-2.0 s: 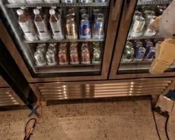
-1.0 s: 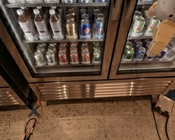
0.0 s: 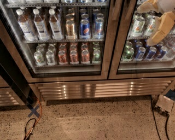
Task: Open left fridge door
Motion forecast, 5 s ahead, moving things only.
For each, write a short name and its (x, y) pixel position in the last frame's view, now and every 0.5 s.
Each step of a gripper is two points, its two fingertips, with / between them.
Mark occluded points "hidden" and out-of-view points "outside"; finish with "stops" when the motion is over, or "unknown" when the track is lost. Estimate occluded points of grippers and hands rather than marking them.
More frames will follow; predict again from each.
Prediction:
gripper: (148, 44)/(138, 10) (145, 41)/(136, 7) (143, 41)/(135, 7) (144, 40)/(136, 5) (145, 34)/(137, 0) (137, 28)/(132, 0) (124, 24)/(120, 0) (124, 24)/(121, 0) (125, 25)/(121, 0) (124, 26)/(121, 0) (125, 23)/(122, 0)

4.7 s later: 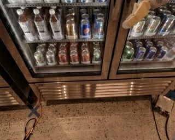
gripper: (124, 26)/(121, 0) (126, 21)/(122, 0) (126, 18)/(122, 0) (124, 15)/(121, 0) (118, 19)/(116, 0) (118, 20)/(115, 0) (120, 20)/(118, 0) (125, 20)/(122, 0) (126, 19)/(123, 0) (127, 17)/(123, 0) (123, 15)/(121, 0)

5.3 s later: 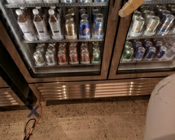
gripper: (120, 14)/(118, 0) (120, 15)/(118, 0) (120, 16)/(118, 0) (120, 16)/(118, 0) (120, 16)/(118, 0) (119, 16)/(118, 0) (119, 14)/(119, 0) (119, 14)/(119, 0) (118, 15)/(118, 0) (116, 15)/(116, 0) (115, 15)/(116, 0)

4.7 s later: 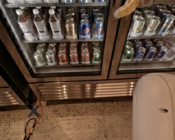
gripper: (115, 15)/(116, 0) (115, 15)/(116, 0) (112, 12)/(113, 0) (110, 6)/(111, 0) (110, 3)/(111, 0) (111, 2)/(112, 0) (112, 3)/(112, 0) (112, 3)/(112, 0) stops

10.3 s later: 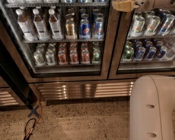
gripper: (113, 5)/(113, 1) (113, 5)/(113, 1) (113, 5)/(113, 1) (113, 5)/(113, 1) (112, 8)/(113, 1) (112, 12)/(113, 1) (116, 19)/(115, 0) (113, 14)/(113, 1) (111, 8)/(111, 2) stops

